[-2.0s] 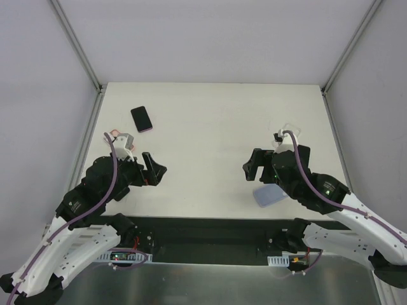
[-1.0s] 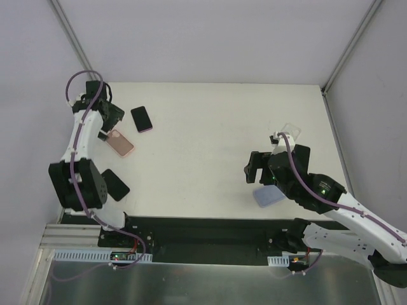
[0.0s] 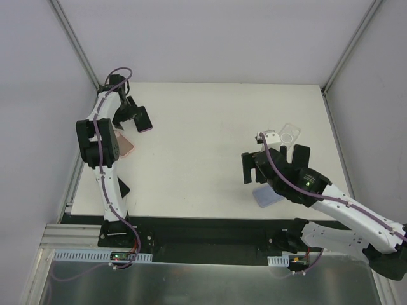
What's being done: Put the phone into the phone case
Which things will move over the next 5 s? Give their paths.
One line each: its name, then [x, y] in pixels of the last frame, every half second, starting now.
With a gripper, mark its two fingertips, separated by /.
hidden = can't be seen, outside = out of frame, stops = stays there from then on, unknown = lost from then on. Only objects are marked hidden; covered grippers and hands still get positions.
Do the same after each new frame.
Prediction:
pink phone case: [120, 143] [120, 143] [119, 143] [126, 143] [161, 150] [181, 158] [186, 161] stops
black phone: [115, 184] [115, 184] [115, 184] [115, 184] [115, 184] [115, 184] [115, 184] [115, 184] [115, 184] [116, 184] [124, 183]
robot's left gripper: [123, 128]/[137, 121] [108, 142]/[115, 135] [113, 153]/[118, 148] [122, 154]/[122, 154] [161, 155]/[162, 155] [177, 168]/[177, 168] [151, 170]/[171, 161] [105, 185]/[120, 167] [109, 197]/[122, 178] [112, 199]/[125, 182] [125, 193]/[135, 180]
robot's right gripper: [245, 169]/[269, 164] [247, 169]/[271, 164] [250, 169]/[274, 165] [253, 171]/[278, 166] [252, 171]/[276, 168] [258, 172]/[282, 175] [265, 172]/[289, 179] [265, 173]/[289, 178] [264, 174]/[288, 178] [268, 174]/[291, 177] [260, 177]/[283, 180]

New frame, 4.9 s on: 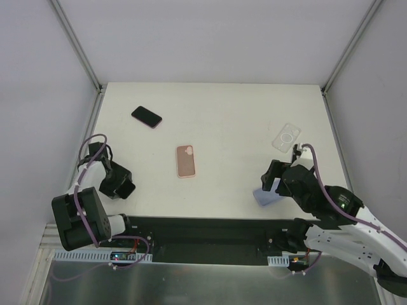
black phone: [120, 184] [144, 179] [149, 178] [155, 176] [158, 174] [168, 167] [157, 175] [162, 180] [162, 182] [166, 171] [170, 166]
robot's left gripper: [121, 195]/[130, 181] [144, 189]/[154, 177] [153, 189]/[161, 176] [156, 189]/[163, 176] [156, 188]/[162, 175] [154, 185]/[163, 169] [158, 181]/[164, 166] [160, 180]/[162, 176] [161, 182]/[162, 180] [166, 171]/[166, 170] [169, 167]/[170, 166]
robot's right gripper: [263, 177]/[286, 179] [226, 176]/[245, 175] [184, 178]/[198, 174] [161, 183]/[172, 178] [161, 185]/[163, 184] [179, 178]/[179, 178] [175, 185]/[175, 184] [171, 187]/[171, 187] [169, 198]/[178, 185] [188, 189]/[200, 179] [180, 182]/[183, 180]

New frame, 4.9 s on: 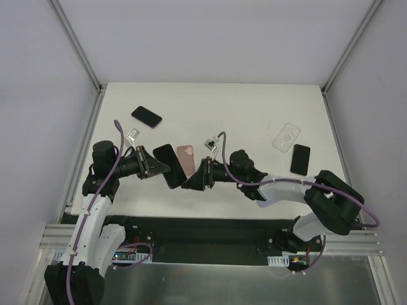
pink phone case: [186, 161] [186, 161] [186, 161] [186, 161] [186, 161] [186, 162] [192, 176] [194, 178] stops
black phone: [170, 166] [172, 170] [179, 166] [201, 157] [217, 163] [226, 164] [231, 171] [217, 175] [203, 174] [198, 176] [197, 177]
robot's left gripper: [169, 167]/[169, 166] [171, 170]/[172, 170] [170, 173]/[175, 166] [159, 168]/[168, 159] [169, 152]/[176, 148] [175, 157]/[178, 156] [181, 173]/[182, 173] [179, 173]/[180, 172] [181, 178]/[182, 178] [182, 180]/[183, 179] [184, 182]/[184, 182]
robot's right gripper: [182, 185]/[186, 181] [180, 178]/[180, 179] [186, 174]/[186, 174] [205, 164]/[205, 164] [223, 172]/[223, 172] [232, 173]/[233, 173] [236, 181]/[236, 181] [223, 185]/[223, 185] [209, 181]/[209, 181] [204, 184]/[204, 184] [203, 184]/[203, 184]

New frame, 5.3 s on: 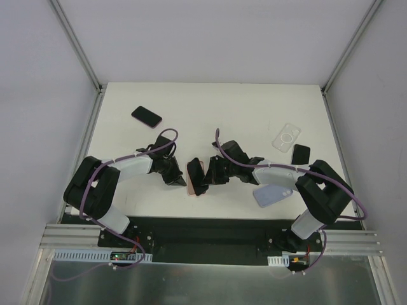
robot's left gripper: [185, 184]/[186, 184] [186, 187]/[187, 187] [188, 189]/[189, 189] [189, 188]/[189, 188] [188, 186]/[188, 186] [180, 179]/[180, 178] [178, 174]/[184, 172] [182, 174]/[188, 171] [185, 177]/[191, 174] stops
robot's right gripper: [203, 183]/[203, 183] [203, 181]/[203, 181] [203, 182]/[203, 182] [201, 184]/[201, 184] [200, 184]/[200, 184] [198, 184]/[199, 184] [201, 188]/[205, 188] [208, 183]/[215, 182] [208, 183]/[210, 183] stops

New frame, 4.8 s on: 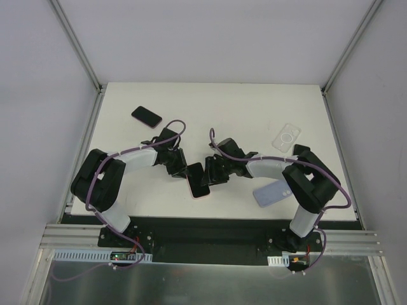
pink phone case: [198, 180] [198, 181] [199, 182] [201, 183] [201, 183] [201, 173] [203, 170] [205, 168] [203, 166] [203, 173] [202, 180]
black phone: [198, 180] [198, 181] [199, 182] [201, 182] [201, 182] [201, 173] [203, 170] [205, 167] [203, 166] [203, 173] [202, 180]
robot's left gripper: [188, 177]/[191, 175] [189, 177]/[192, 176] [191, 178]/[194, 177] [193, 179]/[194, 178] [190, 182]/[194, 179] [191, 178]/[199, 174] [198, 171]/[199, 171] [200, 168]/[200, 167] [198, 166]/[198, 166] [198, 172]/[198, 172] [197, 181]/[197, 180]
robot's right gripper: [202, 184]/[208, 184] [200, 182]/[207, 184] [200, 179]/[205, 182] [204, 181]/[204, 181] [204, 181]/[205, 181] [204, 169]/[205, 169] [206, 169]/[206, 170] [206, 179]/[207, 181] [207, 182]/[207, 183] [207, 177]/[207, 181] [205, 169]/[205, 171]

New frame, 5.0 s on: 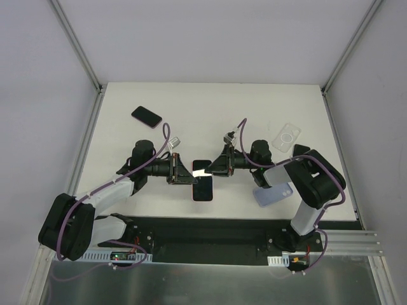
pink phone case: [202, 180] [203, 178] [203, 176] [203, 178] [203, 180] [203, 182] [204, 183] [206, 178] [206, 168] [203, 156] [201, 154]
black phone: [202, 180] [203, 178] [203, 176] [203, 178] [203, 180] [203, 182] [204, 183] [206, 178] [206, 167] [203, 156] [201, 154]
robot's left gripper: [197, 181]/[197, 181] [196, 181]/[198, 179] [200, 180]/[201, 180] [200, 182]/[200, 182] [199, 184]/[200, 184] [199, 185]/[200, 185] [200, 187]/[201, 186] [202, 184]/[203, 184] [209, 162]/[210, 162] [201, 155]/[203, 154] [187, 154]/[198, 149]
robot's right gripper: [205, 169]/[205, 171] [207, 168]/[207, 168] [207, 165]/[207, 167] [208, 162]/[208, 165] [210, 166]/[210, 166] [212, 165]/[213, 165] [214, 166]/[214, 166] [216, 167]/[221, 166] [232, 165]/[250, 165] [247, 169]/[268, 171] [261, 172]/[282, 181]

